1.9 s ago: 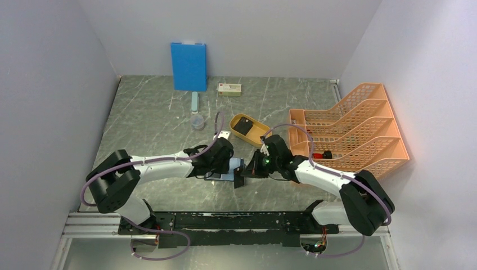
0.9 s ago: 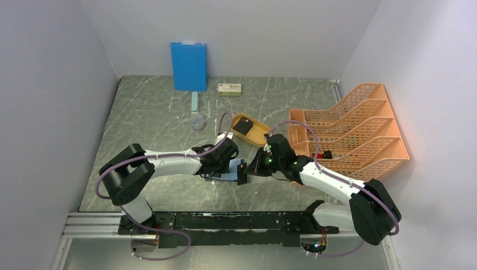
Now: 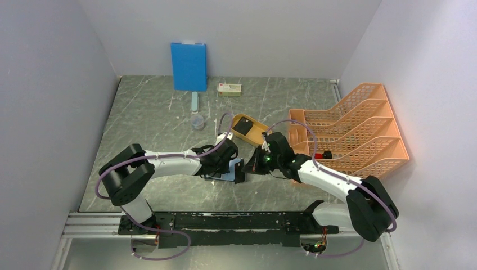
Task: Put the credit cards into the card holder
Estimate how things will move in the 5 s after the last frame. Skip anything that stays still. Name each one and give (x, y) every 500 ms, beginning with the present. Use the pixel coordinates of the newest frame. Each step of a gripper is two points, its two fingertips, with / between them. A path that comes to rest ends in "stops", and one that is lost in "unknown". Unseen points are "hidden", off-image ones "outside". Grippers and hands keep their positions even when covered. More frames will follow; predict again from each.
black credit card: (239, 172) (239, 174) (238, 176) (235, 177) (228, 175) (227, 173) (229, 171) (229, 170) (226, 169) stops
robot's left gripper: (225, 167)/(226, 167) (225, 167)/(226, 167) (225, 167)/(226, 167) (222, 166)/(227, 167) (219, 161)/(227, 162) (217, 161)/(222, 162) (213, 164)/(214, 164) (212, 164)/(213, 164) (212, 164)/(213, 164) (209, 166)/(210, 166) (201, 167)/(202, 166)
robot's right gripper: (243, 170)/(243, 170) (242, 172)/(242, 172) (241, 173)/(241, 173) (238, 173)/(238, 173) (233, 170)/(233, 170) (226, 170)/(226, 170) (235, 169)/(235, 169) (231, 169)/(231, 169) (229, 168)/(229, 168) (227, 166)/(227, 166) (225, 167)/(225, 167)

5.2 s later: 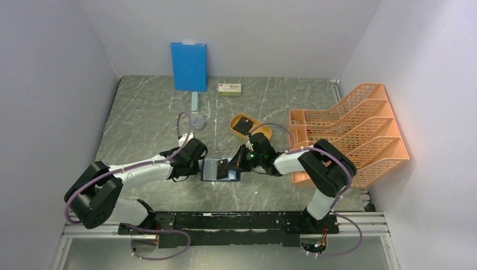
blue card holder: (221, 170) (221, 171) (221, 171) (221, 171) (221, 171) (221, 171) (221, 172) (221, 174) (221, 176) (226, 175) (230, 175)
robot's right gripper: (226, 167)/(226, 167) (224, 167)/(224, 167) (224, 167)/(224, 167) (226, 167)/(226, 167) (227, 167)/(227, 167) (224, 168)/(224, 168) (220, 169)/(220, 169) (216, 168)/(222, 172) (211, 170)/(217, 174) (216, 169)/(226, 173) (221, 168)/(231, 171)

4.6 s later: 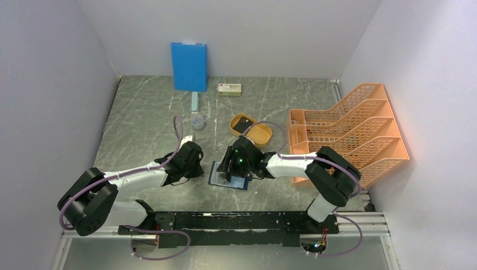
robot's left gripper: (202, 171)/(202, 171) (204, 171)/(205, 171) (218, 176)/(218, 175) (217, 175)/(217, 175) (217, 174)/(217, 174) (216, 174)/(217, 174) (212, 169)/(213, 169) (205, 174)/(205, 173) (209, 173)/(209, 173) (209, 173)/(209, 173) (197, 174)/(198, 173)
robot's right gripper: (218, 169)/(228, 173) (221, 168)/(231, 171) (219, 168)/(229, 171) (219, 168)/(230, 171) (223, 168)/(234, 170) (230, 168)/(234, 169) (234, 169)/(235, 170) (235, 169)/(235, 169) (232, 170)/(232, 170) (227, 171)/(227, 171) (232, 163)/(242, 164)

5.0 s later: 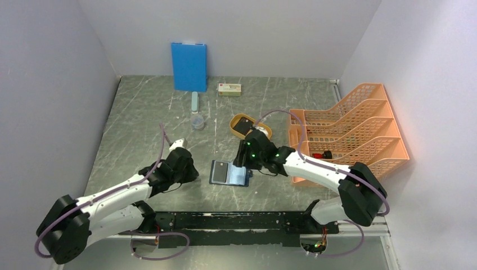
blue card holder: (230, 173) (230, 173) (220, 174) stops
black credit card: (220, 172) (220, 172) (210, 174) stops
black credit card: (243, 125) (243, 125) (243, 125) (243, 125) (243, 125) (243, 125) (243, 125) (246, 125) (247, 123) (249, 121) (249, 141)
robot's left gripper: (196, 173)/(198, 173) (192, 172)/(195, 171) (190, 174)/(193, 173) (184, 172)/(202, 169) (187, 171)/(204, 168) (187, 172)/(203, 169) (186, 174)/(203, 171) (187, 174)/(203, 171) (186, 173)/(202, 171) (188, 163)/(204, 160) (195, 165)/(210, 163)
robot's right gripper: (235, 163)/(245, 164) (242, 167)/(252, 170) (229, 162)/(239, 164) (247, 122)/(259, 127) (244, 125)/(254, 132) (242, 127)/(247, 131) (246, 129)/(249, 131) (248, 128)/(248, 128) (249, 127)/(249, 127) (248, 122)/(248, 122) (246, 129)/(246, 129)

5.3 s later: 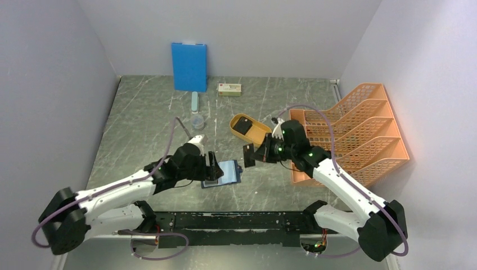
black credit card: (249, 155) (254, 161) (257, 157) (256, 157) (247, 166) (241, 173) (238, 177) (236, 175) stops
robot's left gripper: (209, 172)/(223, 172) (221, 162)/(235, 164) (215, 166)/(229, 168) (219, 168)/(230, 171) (221, 169)/(226, 170) (222, 169)/(223, 169) (222, 169)/(223, 169) (222, 169)/(222, 169) (222, 169)/(222, 169) (222, 169)/(222, 169) (217, 172)/(219, 172)
robot's right gripper: (252, 157)/(252, 157) (257, 163)/(257, 163) (260, 159)/(260, 159) (259, 159)/(259, 159) (251, 168)/(251, 168) (243, 175)/(243, 175) (241, 178)/(241, 178) (238, 172)/(238, 172) (238, 174)/(238, 174) (238, 176)/(238, 176) (235, 177)/(235, 177)

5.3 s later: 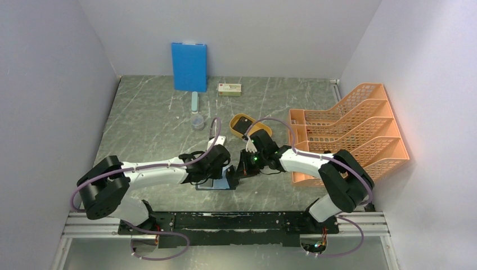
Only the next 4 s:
robot's left gripper: (216, 171)/(221, 171) (217, 174)/(217, 174) (216, 173)/(217, 173) (216, 173)/(216, 173) (216, 173)/(216, 173) (214, 172)/(215, 173) (210, 167)/(214, 167) (206, 169)/(207, 169) (197, 169)/(197, 169)
robot's right gripper: (234, 177)/(234, 177) (233, 177)/(233, 177) (234, 178)/(234, 178) (235, 180)/(235, 180) (236, 182)/(236, 182) (232, 182)/(232, 182) (223, 181)/(223, 181) (216, 178)/(216, 178) (227, 178)/(227, 178)

